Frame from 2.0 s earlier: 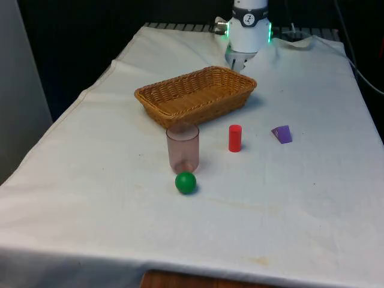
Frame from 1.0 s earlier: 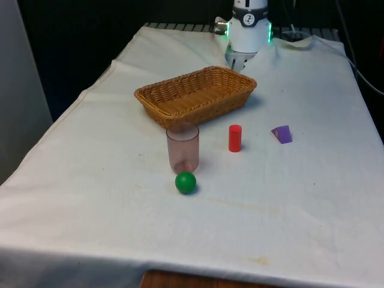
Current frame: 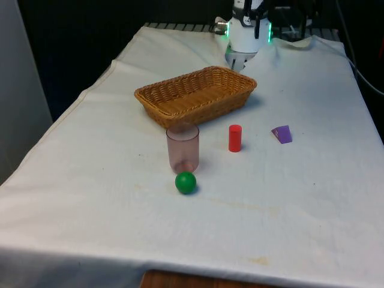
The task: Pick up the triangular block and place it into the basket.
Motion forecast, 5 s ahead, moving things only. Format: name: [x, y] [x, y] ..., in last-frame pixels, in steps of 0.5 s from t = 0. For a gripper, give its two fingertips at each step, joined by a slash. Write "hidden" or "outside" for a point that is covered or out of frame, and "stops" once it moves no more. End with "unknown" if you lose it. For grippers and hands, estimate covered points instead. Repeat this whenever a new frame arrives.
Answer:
purple triangular block: [282, 134] [282, 134] [282, 134] [282, 134] [282, 134] [282, 134] [282, 133] [285, 131] [287, 111] [290, 90] [287, 72]
black robot gripper: [256, 38]/[302, 38] [267, 60]/[310, 58] [271, 81]/[312, 80] [269, 103]/[309, 101] [267, 119]/[306, 118] [265, 128]/[302, 127] [268, 133]/[299, 132] [275, 133]/[293, 132] [279, 114]/[295, 113] [281, 92]/[297, 92] [278, 75]/[294, 74]

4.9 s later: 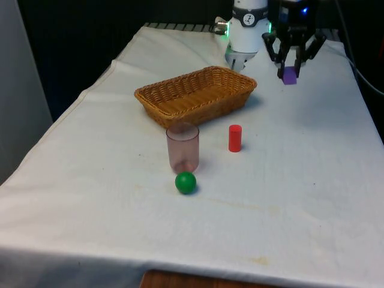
purple triangular block: [289, 75] [277, 60] [260, 55] [240, 58] [221, 67] [202, 76] [194, 92] [196, 97] [202, 94] [201, 100] [200, 101]
black robot gripper: [280, 78]/[296, 77] [268, 63]/[284, 63] [251, 58]/[267, 57] [232, 62]/[247, 60] [213, 70]/[228, 69] [195, 79]/[209, 78] [187, 95]/[200, 94] [180, 99]/[203, 98] [175, 97]/[209, 96] [174, 96]/[208, 95] [174, 84]/[210, 83]

